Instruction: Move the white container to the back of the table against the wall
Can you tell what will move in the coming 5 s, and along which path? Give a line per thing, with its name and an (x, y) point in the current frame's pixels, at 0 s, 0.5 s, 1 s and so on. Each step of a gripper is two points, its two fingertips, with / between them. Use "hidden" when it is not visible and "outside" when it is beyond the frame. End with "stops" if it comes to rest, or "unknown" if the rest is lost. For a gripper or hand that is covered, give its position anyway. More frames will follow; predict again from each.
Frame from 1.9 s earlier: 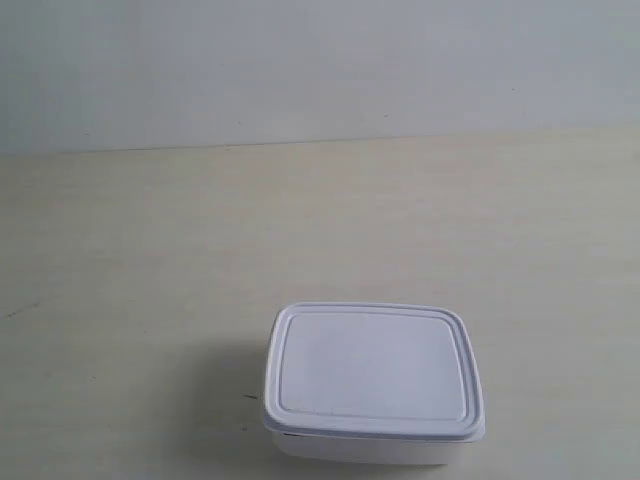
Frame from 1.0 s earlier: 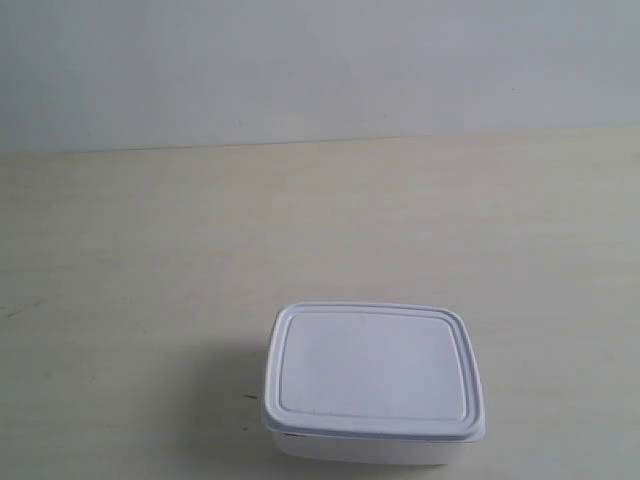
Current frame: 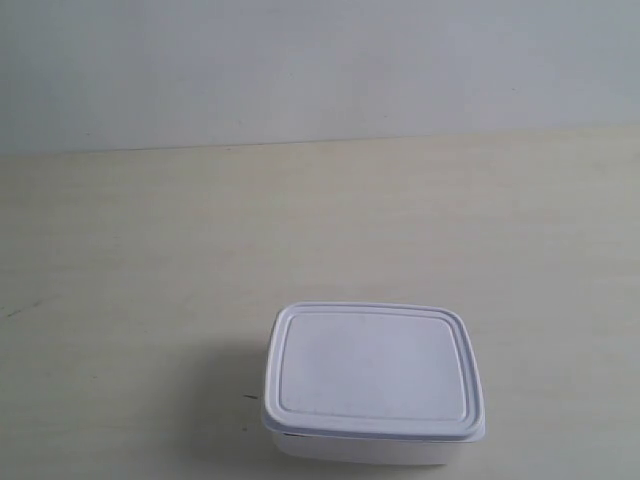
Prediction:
white lidded container: (374, 383) (374, 383) (374, 383) (374, 383) (374, 383) (374, 383) (374, 383) (374, 382) (376, 374) (376, 366) (372, 353)
robot's left gripper: outside outside outside outside (121, 233)/(121, 234) (329, 389)/(330, 390) (330, 478)/(331, 478) outside outside (366, 465)/(366, 466) (346, 426)/(346, 426)
robot's right gripper: outside outside (592, 116)/(592, 116) (515, 200)/(516, 200) (488, 211)/(488, 211) (413, 329)/(414, 329) (372, 450)/(373, 449) outside (408, 454)/(409, 454) (419, 435)/(420, 434) (426, 420)/(427, 420)

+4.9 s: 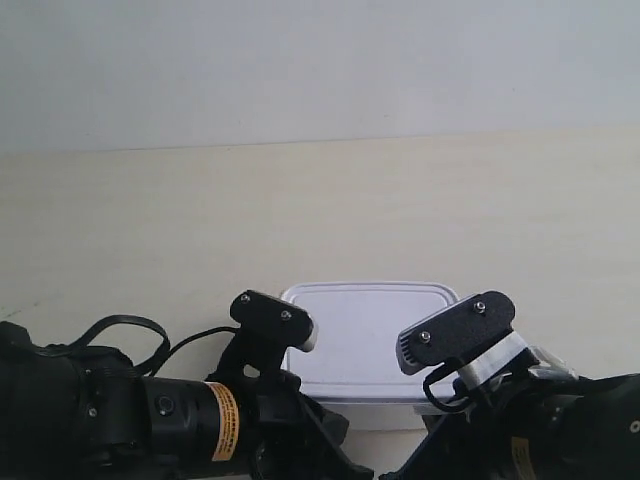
white lidded container: (373, 356) (370, 342) (369, 321) (367, 304) (366, 292) (371, 282) (375, 274) (372, 263) (371, 254) (374, 243) (378, 231)
robot's left gripper: (349, 436)/(350, 436) (341, 412)/(341, 413) (342, 377)/(343, 378) (328, 350)/(328, 350) (321, 336)/(321, 336) (327, 344)/(327, 345) (327, 328)/(328, 328) (330, 305)/(330, 305) (316, 294)/(317, 294) (319, 285)/(320, 286) (314, 267)/(314, 267)
robot's right gripper: (425, 423)/(426, 422) (436, 406)/(437, 406) (425, 385)/(426, 385) (424, 349)/(425, 348) (423, 351)/(424, 350) (420, 348)/(420, 347) (437, 324)/(438, 324) (415, 306)/(415, 305) (416, 303)/(417, 302) (406, 280)/(407, 280) (416, 270)/(417, 270)

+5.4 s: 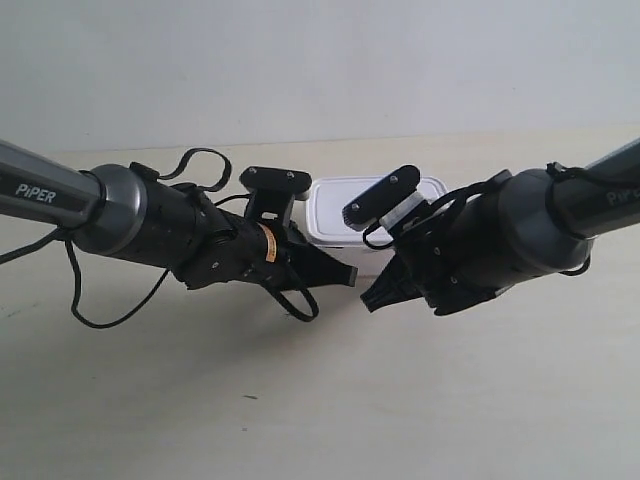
white lidded container: (381, 226) (385, 216) (387, 207) (388, 199) (388, 190) (387, 183) (388, 175) (386, 166) (384, 162) (383, 160) (384, 156)
robot's left gripper: (319, 273)/(320, 273) (333, 250)/(333, 250) (340, 241)/(340, 241) (351, 232)/(351, 232) (349, 219)/(349, 219) (348, 211)/(348, 211) (352, 203)/(352, 203) (336, 205)/(337, 205) (303, 239)/(304, 239) (253, 287)/(254, 287) (193, 334)/(194, 334)
robot's right gripper: (422, 260)/(423, 259) (421, 250)/(421, 249) (419, 240)/(420, 239) (411, 239)/(412, 238) (416, 224)/(416, 223) (416, 215)/(417, 214) (404, 209)/(405, 209) (387, 197)/(388, 196) (371, 185)/(372, 184) (377, 184)/(378, 183) (383, 177)/(384, 176)

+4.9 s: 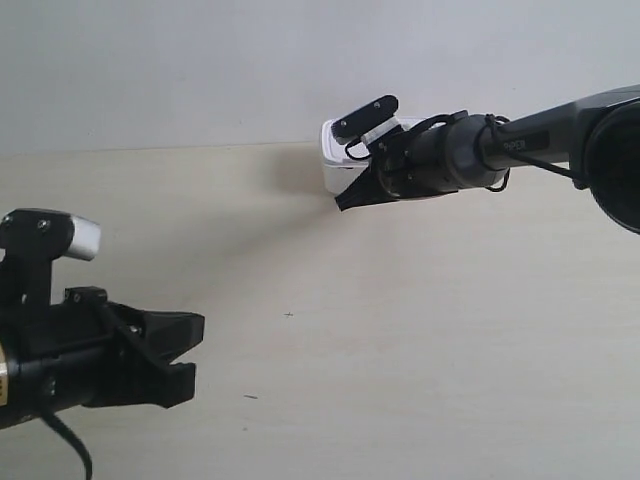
white lidded container: (384, 157) (384, 152) (384, 148) (383, 145) stops
robot's left gripper: (205, 327)/(205, 327) (156, 353)/(156, 354) (112, 411)/(112, 411) (98, 422)/(99, 422) (96, 420)/(97, 420) (96, 420)/(96, 420) (96, 420)/(96, 420) (85, 395)/(86, 396) (40, 411)/(41, 412) outside outside
robot's right gripper: (384, 179)/(384, 179) (383, 180)/(383, 179) (393, 169)/(394, 169) (381, 165)/(381, 165) (378, 171)/(379, 171) (379, 170)/(379, 170) (385, 175)/(385, 175) (397, 176)/(398, 176) (434, 203)/(435, 203) (432, 252)/(433, 252) (394, 344)/(395, 343)

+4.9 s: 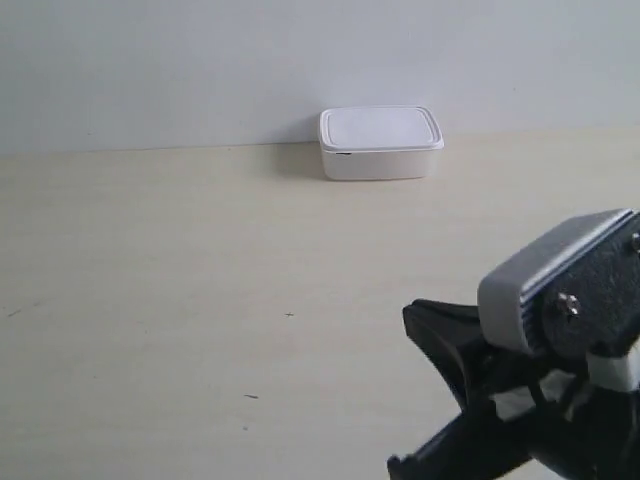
robot's right gripper: (407, 314)/(408, 313) outside outside outside (495, 327)/(496, 326) outside outside stops

